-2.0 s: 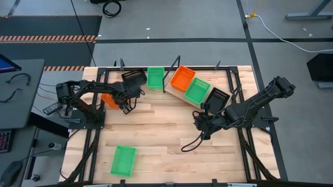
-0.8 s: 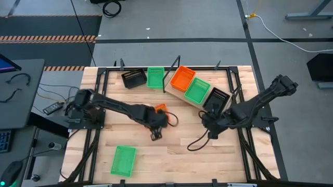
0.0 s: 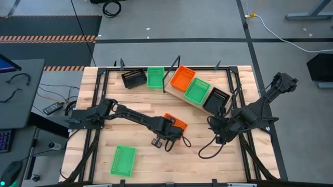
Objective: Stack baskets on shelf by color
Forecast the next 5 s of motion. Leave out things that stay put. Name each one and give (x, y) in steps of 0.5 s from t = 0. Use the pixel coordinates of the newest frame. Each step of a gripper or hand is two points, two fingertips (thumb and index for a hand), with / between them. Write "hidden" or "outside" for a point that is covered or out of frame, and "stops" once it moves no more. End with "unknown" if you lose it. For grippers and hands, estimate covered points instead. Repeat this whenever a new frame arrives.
green basket: (123, 161) (123, 161) (123, 161) (123, 161) (123, 161) (123, 161) (123, 161) (123, 161) (123, 161) (124, 158) (132, 145)
robot's left gripper: (166, 133)/(165, 134) (168, 128)/(165, 131) (161, 118)/(159, 123) (168, 108)/(169, 112) (157, 115)/(158, 119) (147, 135)/(147, 139) (135, 152)/(134, 157) (121, 169)/(121, 174) (120, 170)/(120, 177) (121, 170)/(121, 177) (129, 158)/(129, 158)
robot's right gripper: (209, 128)/(209, 124) (208, 129)/(208, 125) (204, 136)/(203, 132) (198, 137)/(196, 131) (186, 137)/(183, 129) (183, 139)/(180, 131) (185, 137)/(182, 130) (186, 137)/(183, 129) stops

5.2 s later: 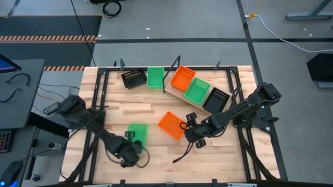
green basket: (136, 138) (147, 129) (158, 121) (169, 112) (170, 114) (171, 119) (173, 116) (182, 104) (197, 87) stops
robot's left gripper: (133, 150)/(133, 150) (141, 134)/(141, 134) (152, 118)/(152, 118) (159, 122)/(159, 122) (160, 123)/(160, 123) (161, 130)/(161, 130) (165, 126)/(163, 127) (160, 113)/(157, 120) (156, 112)/(155, 117) stops
robot's right gripper: (189, 135)/(186, 127) (189, 134)/(186, 128) (189, 138)/(187, 131) (190, 128)/(189, 122) (179, 125)/(177, 119) (177, 125)/(175, 119) (181, 124)/(181, 124) (193, 108)/(193, 108) (206, 95)/(206, 95) (207, 91)/(207, 91) (207, 92)/(205, 91)

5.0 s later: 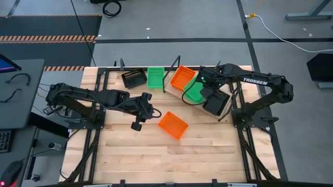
orange basket: (173, 125) (173, 125) (173, 125) (173, 125) (173, 125) (173, 125) (173, 125) (173, 125) (173, 125) (173, 125) (175, 114)
robot's left gripper: (154, 113)/(153, 117) (154, 113)/(153, 117) (155, 113)/(154, 117) (155, 113)/(154, 117) (155, 112)/(154, 117) (155, 112)/(154, 116) (151, 112)/(151, 116) (154, 116)/(153, 120) (148, 111)/(148, 115) (147, 109)/(147, 113) (146, 97)/(147, 101)
robot's right gripper: (207, 92)/(205, 91) (206, 93)/(205, 91) (206, 91)/(203, 86) (205, 91)/(205, 91) (206, 93)/(205, 91) (205, 93)/(204, 91) (200, 110)/(198, 108) (189, 126)/(185, 119) (187, 134)/(182, 127) (186, 135)/(182, 130) (184, 130)/(183, 129)

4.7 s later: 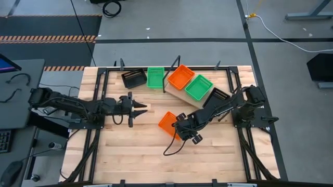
orange basket: (173, 125) (176, 107) (179, 90) (181, 75) (180, 74) (179, 72) (177, 74) (176, 76) (176, 77) (177, 78) (179, 79)
robot's left gripper: (147, 107)/(148, 111) (145, 92)/(146, 96) (147, 82)/(148, 86) (146, 76)/(147, 80) (146, 75)/(147, 79) (146, 77)/(147, 81) stops
robot's right gripper: (186, 134)/(183, 129) (184, 131)/(183, 130) (181, 108)/(181, 107) (181, 82)/(182, 82) (182, 78)/(182, 77) (180, 82)/(180, 82) (178, 84)/(178, 84) (177, 84)/(177, 84) (177, 84)/(177, 84) (179, 87)/(179, 86) (179, 87)/(180, 86)

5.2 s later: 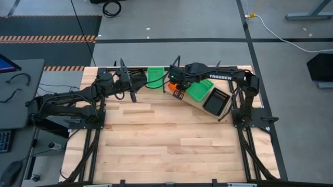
robot's left gripper: (146, 78)/(148, 82) (146, 78)/(148, 82) (146, 79)/(148, 83) (146, 79)/(148, 83) (146, 80)/(148, 84) (146, 80)/(148, 84) (143, 83)/(144, 87) (143, 87)/(145, 90) (140, 87)/(142, 89) (135, 87)/(136, 91) (123, 85)/(122, 88)
robot's right gripper: (180, 88)/(181, 86) (177, 92)/(178, 90) (172, 89)/(173, 86) (180, 107)/(181, 104) (184, 100)/(185, 97) (178, 98)/(179, 95) (179, 105)/(180, 101) (181, 100)/(182, 97) (193, 101)/(194, 97) (198, 93)/(199, 89) (204, 72)/(206, 68)

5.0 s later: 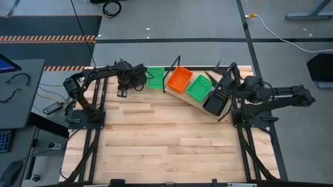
black basket: (134, 78) (134, 78) (135, 78) (137, 81) (138, 86) (155, 101) (181, 94) (200, 90) (204, 95) (200, 91) (197, 89)
hand on the right: outside (234, 186)/(240, 183) (227, 184)/(238, 175) (225, 183)/(234, 173) (229, 185)/(232, 177) outside outside outside outside outside outside
robot's left gripper: (123, 85)/(122, 88) (127, 79)/(124, 85) (127, 80)/(124, 84) (126, 83)/(124, 86) (132, 99)/(132, 100) (148, 112)/(148, 113) (172, 105)/(172, 106) (191, 98)/(191, 99) (197, 103)/(196, 104) (189, 100)/(189, 100) (187, 98)/(186, 98)
robot's right gripper: (204, 72)/(206, 68) (206, 54)/(209, 51) (204, 45)/(207, 42) (202, 44)/(205, 42) (201, 46)/(204, 43) (205, 59)/(207, 56) (213, 71)/(214, 67) (215, 74)/(217, 71) (215, 82)/(216, 78) (206, 97)/(205, 93) (201, 96)/(200, 90)

